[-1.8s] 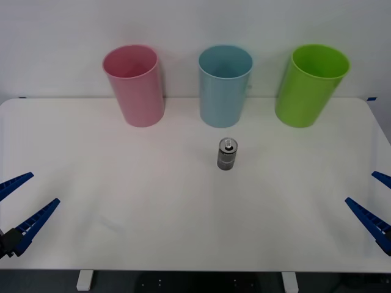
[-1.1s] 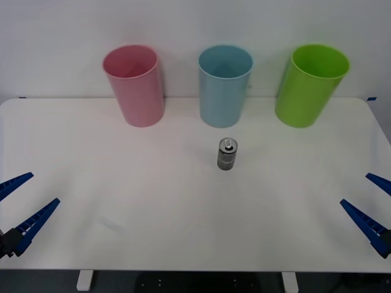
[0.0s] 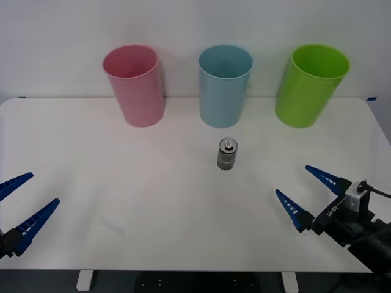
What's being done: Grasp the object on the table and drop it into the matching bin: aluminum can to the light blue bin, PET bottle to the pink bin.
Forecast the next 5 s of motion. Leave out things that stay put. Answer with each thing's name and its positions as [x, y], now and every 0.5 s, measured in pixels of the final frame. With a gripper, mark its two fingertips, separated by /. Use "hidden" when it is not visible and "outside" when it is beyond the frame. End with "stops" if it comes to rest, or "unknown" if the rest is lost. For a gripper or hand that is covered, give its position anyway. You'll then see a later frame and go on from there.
aluminum can: [227, 154] [227, 154] [227, 154] [227, 154] [227, 154] [227, 154] [226, 154] [227, 154] [242, 153] [254, 142] [257, 116]
robot's right gripper: [279, 190]/[307, 169] [257, 183]/[284, 165] [242, 175]/[268, 159] [228, 169]/[254, 154] [213, 161]/[239, 147] [206, 159]/[232, 145] [212, 156]/[227, 148] [219, 151]/[221, 151] [234, 148]/[235, 147] [245, 137]/[247, 136] [253, 113]/[254, 112]

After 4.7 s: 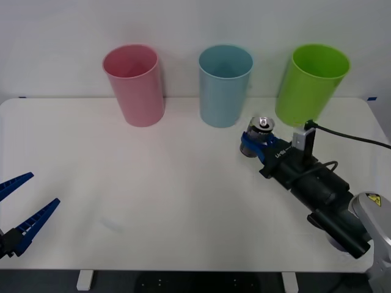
aluminum can: [257, 137] [257, 105] [257, 73] [254, 45] [241, 33] hidden hidden hidden hidden hidden hidden
robot's right gripper: [247, 130]/[248, 129] [255, 101]/[256, 100] [254, 66]/[255, 65] [242, 38]/[244, 37] [230, 26]/[232, 25] [223, 20]/[225, 20] [220, 21]/[226, 20] [206, 23]/[239, 19] [205, 23]/[238, 18] [220, 41]/[250, 30] [241, 81]/[268, 63]

